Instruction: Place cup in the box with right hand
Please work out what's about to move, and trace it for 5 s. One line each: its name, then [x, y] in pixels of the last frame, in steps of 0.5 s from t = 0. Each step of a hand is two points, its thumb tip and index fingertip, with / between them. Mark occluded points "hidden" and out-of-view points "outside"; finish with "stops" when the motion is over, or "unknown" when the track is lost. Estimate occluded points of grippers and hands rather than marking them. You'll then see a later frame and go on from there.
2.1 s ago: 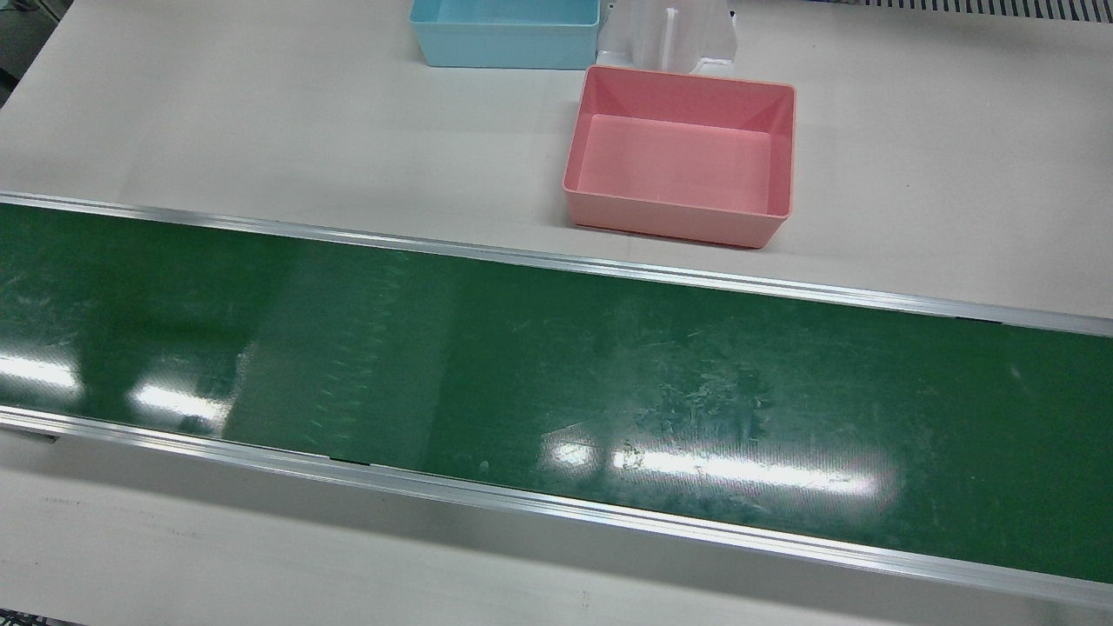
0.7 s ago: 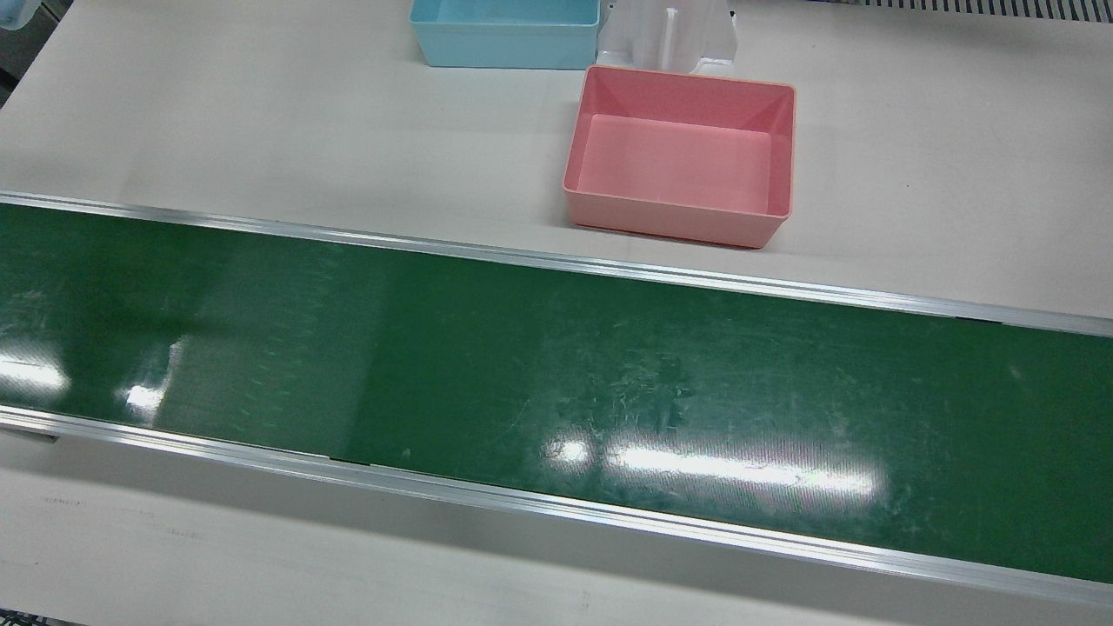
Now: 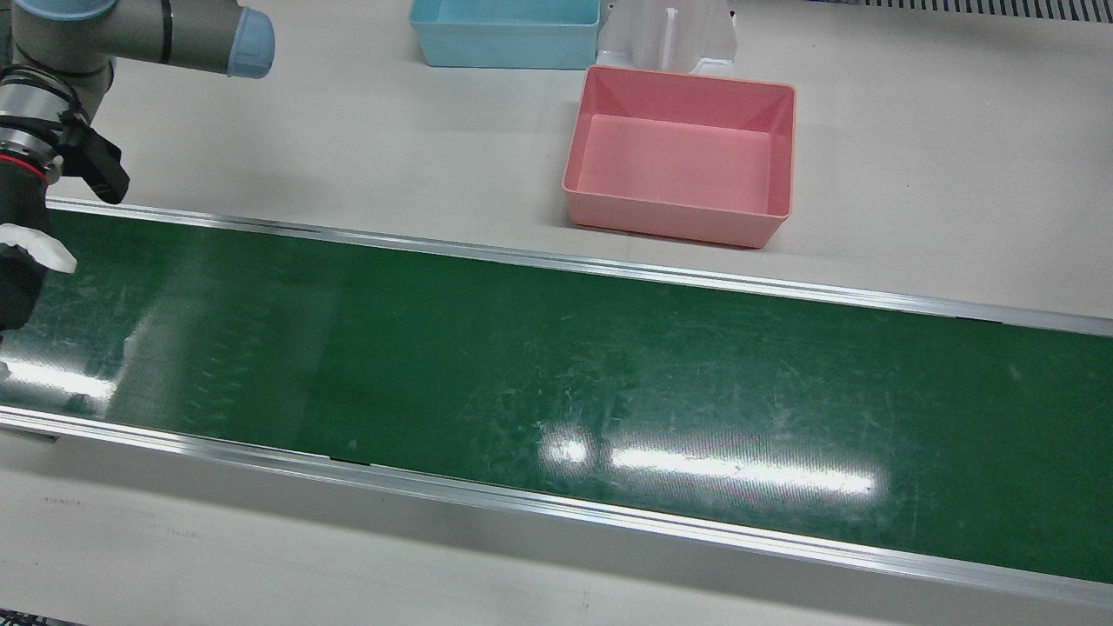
blue plastic cup: hidden hidden hidden hidden hidden hidden hidden hidden [1104, 466] [1085, 457] [1063, 447]
white and black robot hand: [73, 266]/[0, 376] [160, 268]/[88, 390] [247, 271]/[177, 404] [279, 252]/[204, 405] [288, 223]/[206, 400] [297, 195]/[207, 395] [303, 193]/[207, 390] [310, 193]/[207, 385] [316, 193]/[207, 379] [320, 201]/[230, 379] [324, 209]/[254, 379]

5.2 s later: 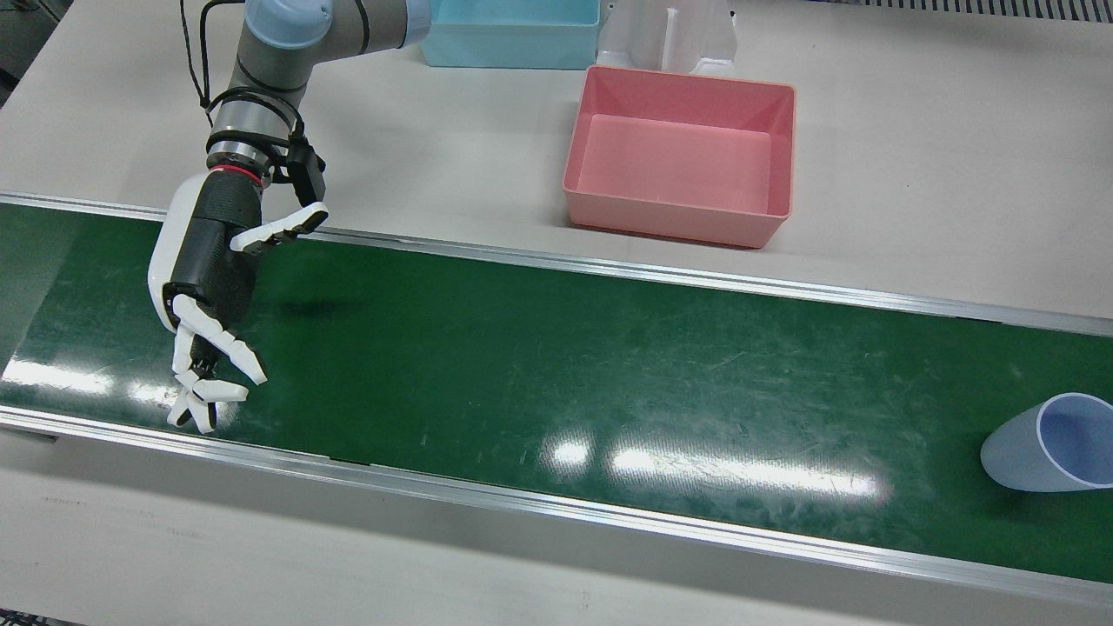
blue plastic cup: [1056, 443] [1018, 437] [980, 431] [940, 426] [898, 420] [859, 415] [819, 409] [781, 403] [743, 397] [703, 391] [663, 385]
white and black robot hand: [325, 212]/[263, 379] [311, 234]/[238, 394] [297, 256]/[213, 409] [307, 271]/[213, 422] [327, 283]/[224, 435] [349, 268]/[254, 428] [371, 249]/[288, 418] [380, 242]/[304, 414] [379, 247]/[308, 416] [382, 252]/[310, 421] [385, 257]/[312, 427]

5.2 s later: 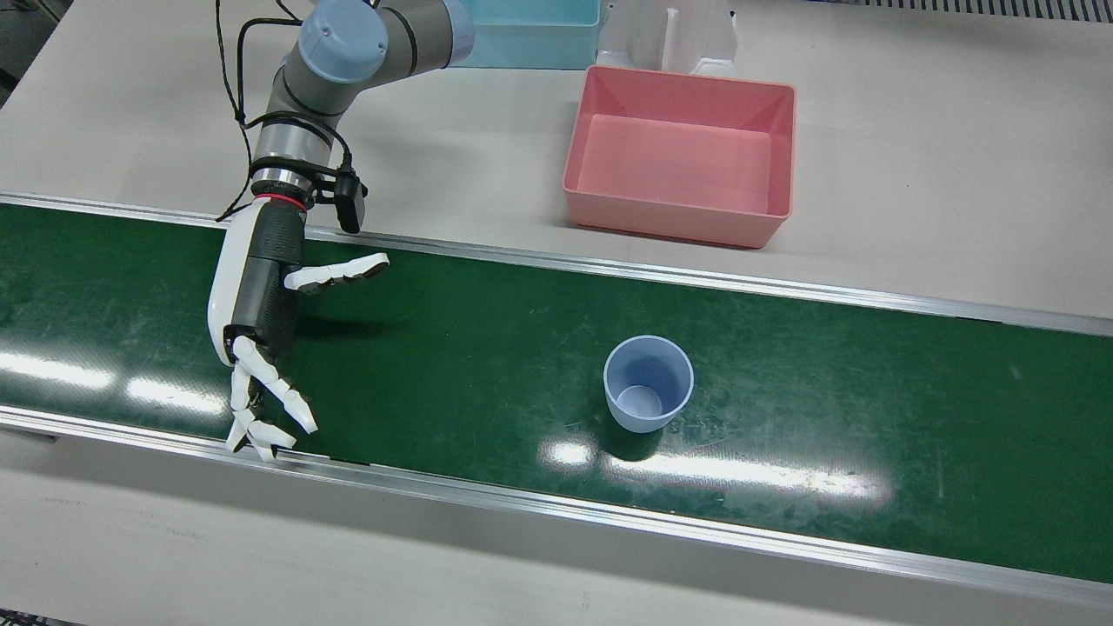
blue plastic cup: [649, 383] [610, 378] [572, 372] [534, 368] [497, 363] [460, 359] [426, 354] [392, 349] [359, 345] [336, 342] [319, 333]
white and black robot hand: [386, 259]/[313, 429] [386, 260]/[311, 431] [386, 262]/[309, 432] [387, 263]/[309, 433] [391, 267]/[314, 435] [395, 271]/[320, 436] [396, 271]/[323, 435] [398, 271]/[327, 434] [400, 271]/[330, 433] [391, 309]/[327, 433] [382, 327]/[324, 426]

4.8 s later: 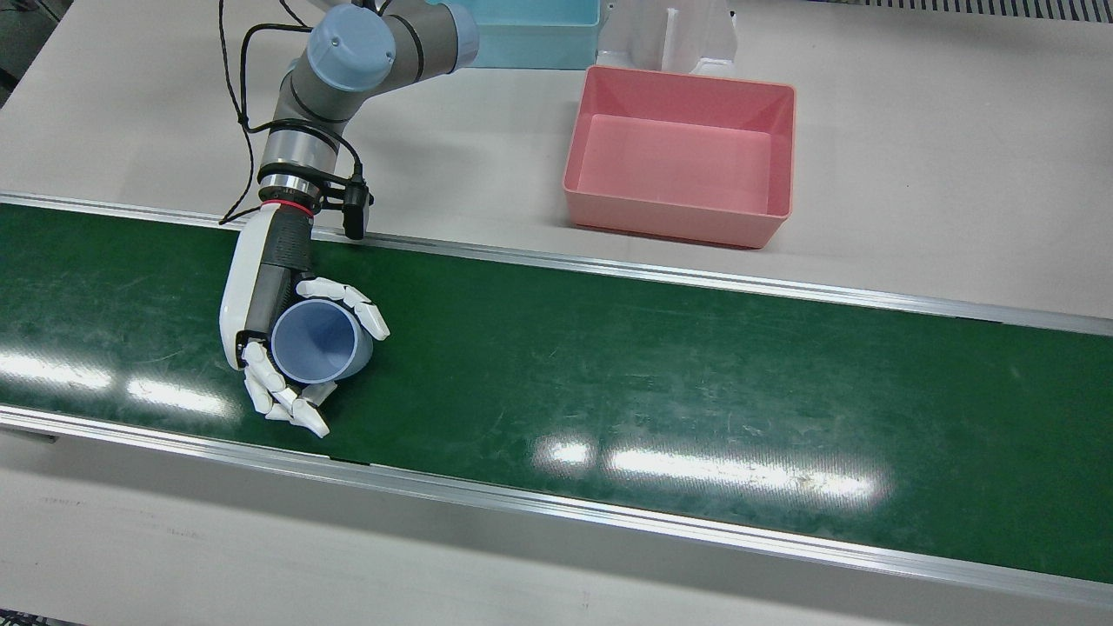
blue plastic cup: [322, 341] [313, 318] [419, 226] [547, 121] [632, 60] [681, 35] [694, 62] [691, 111] [688, 141] stops
white and black robot hand: [384, 336]/[325, 433] [377, 310]/[321, 410] [467, 213]/[445, 308] [574, 102]/[593, 192] [644, 41]/[685, 123] [684, 20]/[731, 94] [630, 32]/[680, 94] [537, 58]/[588, 106] [480, 73]/[532, 113] outside outside

